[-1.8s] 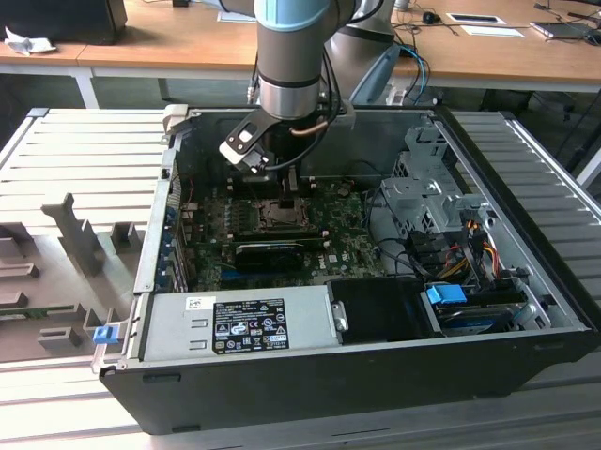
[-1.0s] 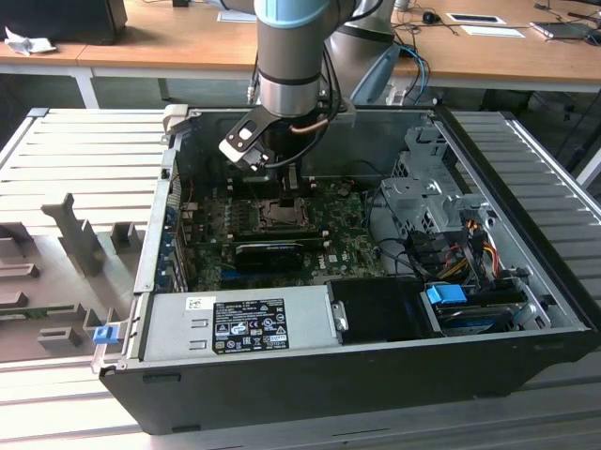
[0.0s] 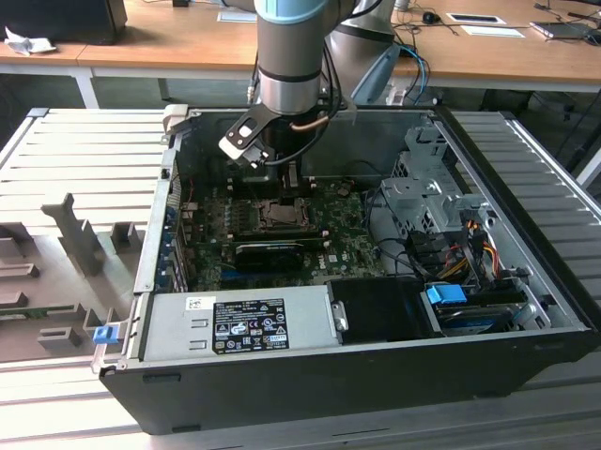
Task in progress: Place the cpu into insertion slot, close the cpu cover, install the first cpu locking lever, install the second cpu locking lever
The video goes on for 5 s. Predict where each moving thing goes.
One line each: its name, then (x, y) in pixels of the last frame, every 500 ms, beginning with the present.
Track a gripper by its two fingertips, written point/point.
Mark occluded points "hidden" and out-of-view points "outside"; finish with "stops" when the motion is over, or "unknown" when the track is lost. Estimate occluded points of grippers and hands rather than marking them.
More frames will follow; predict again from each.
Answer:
gripper: (288, 211)/(288, 211) (288, 209)/(288, 209) (288, 204)/(288, 203) (289, 194)/(289, 193) (289, 185)/(289, 185) stops

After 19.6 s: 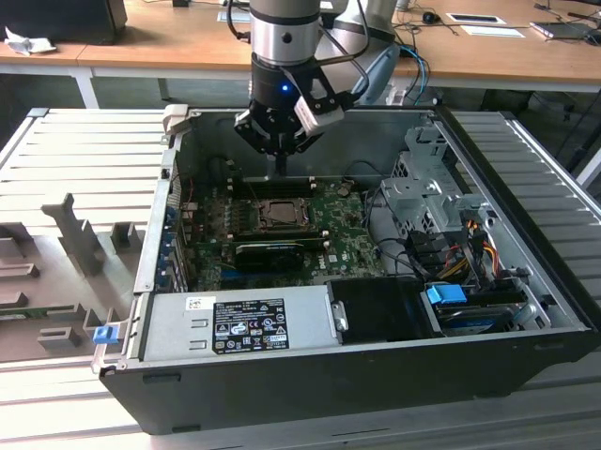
gripper: (281, 180)/(280, 180) (278, 181)/(278, 181) (276, 181)/(276, 181) (275, 182)/(274, 182) (273, 182)/(273, 182) (271, 183)/(271, 183) (271, 183)/(270, 183) (269, 184)/(269, 184) (267, 185)/(267, 185) (264, 187)/(263, 187) (263, 188)/(263, 188)

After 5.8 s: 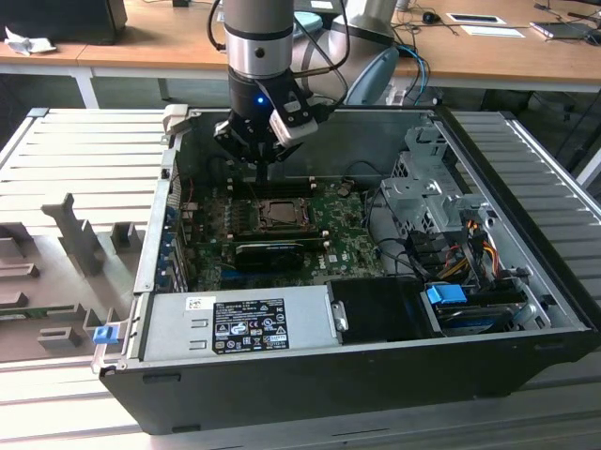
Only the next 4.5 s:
gripper: (262, 188)/(262, 188) (262, 189)/(261, 189) (257, 190)/(256, 190) (247, 192)/(246, 192) (240, 196)/(240, 196) (236, 193)/(235, 193) (235, 188)/(235, 188) stops

